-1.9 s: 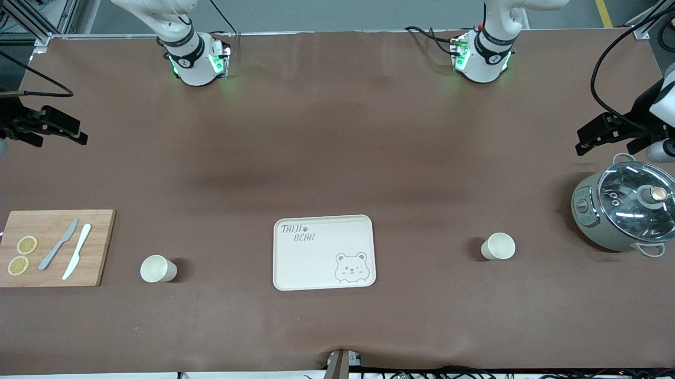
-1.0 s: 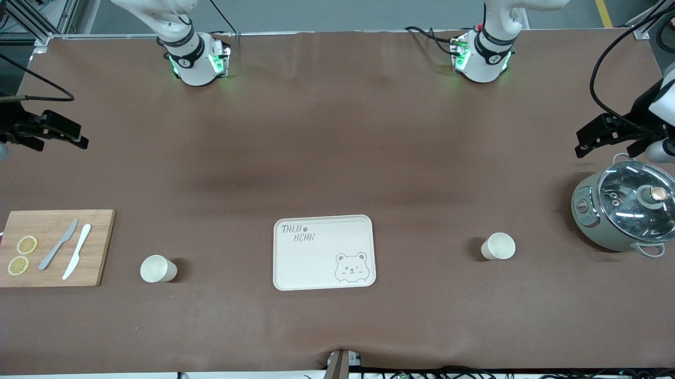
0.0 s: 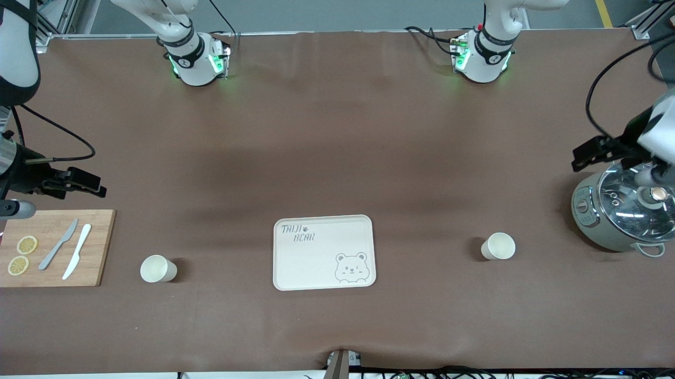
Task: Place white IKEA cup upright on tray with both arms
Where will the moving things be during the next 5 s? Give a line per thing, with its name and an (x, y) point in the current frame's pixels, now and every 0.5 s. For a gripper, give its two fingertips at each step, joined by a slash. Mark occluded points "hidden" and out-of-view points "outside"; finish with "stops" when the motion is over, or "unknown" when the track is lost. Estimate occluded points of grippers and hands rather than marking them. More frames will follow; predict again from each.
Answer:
white cup: (498, 246) (498, 246) (498, 246) (498, 246) (498, 246) (498, 246) (498, 246) (499, 247) (481, 246) (462, 245) (444, 244)
robot's left gripper: (573, 170)/(618, 168) (536, 208)/(575, 207) (524, 230)/(561, 230) (518, 246)/(551, 245) (508, 246)/(540, 246) (500, 246)/(530, 246) (501, 247)/(523, 247) (510, 248)/(511, 248) (511, 253)/(513, 253) (495, 250)/(496, 250) (456, 243)/(457, 243)
robot's right gripper: (67, 196)/(104, 194) (94, 232)/(126, 232) (106, 256)/(137, 256) (108, 273)/(138, 275) (112, 278)/(141, 279) (119, 276)/(147, 277) (126, 272)/(154, 273) (134, 269)/(161, 270) (143, 269)/(163, 270) (155, 270)/(156, 270) (161, 270)/(162, 270)

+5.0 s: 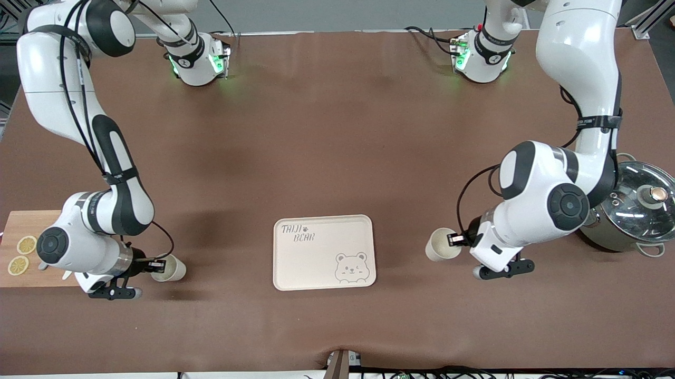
white cup: (168, 268) (203, 264) (254, 252) (276, 253) (289, 254) stops
white cup: (443, 244) (403, 240) (365, 230) (364, 228) stops
robot's left gripper: (455, 243)/(456, 243) (413, 237)/(415, 236) (375, 227)/(376, 226) (376, 226)/(377, 225) (373, 225)/(374, 224) (370, 224)/(371, 224) (364, 229)/(377, 225) (371, 236)/(401, 228) (423, 238)/(458, 233) (478, 230)/(517, 227) (539, 215)/(580, 213)
robot's right gripper: (162, 269)/(163, 269) (197, 261)/(198, 261) (249, 248)/(250, 249) (270, 251)/(271, 252) (285, 251)/(286, 252) (278, 250)/(292, 257) (250, 228)/(279, 242) (168, 206)/(203, 216) (63, 202)/(100, 206) (44, 208)/(81, 211) (52, 210)/(90, 211)

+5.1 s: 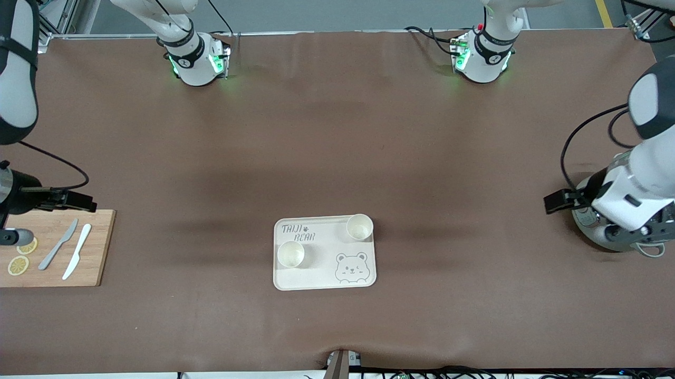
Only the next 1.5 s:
robot's left gripper: (549, 210)/(590, 207) (572, 175)/(617, 170) (583, 153)/(629, 148) (588, 150)/(636, 145)
robot's right gripper: (56, 206)/(94, 207) (65, 156)/(105, 156) (61, 125)/(102, 126) (46, 111)/(89, 112)

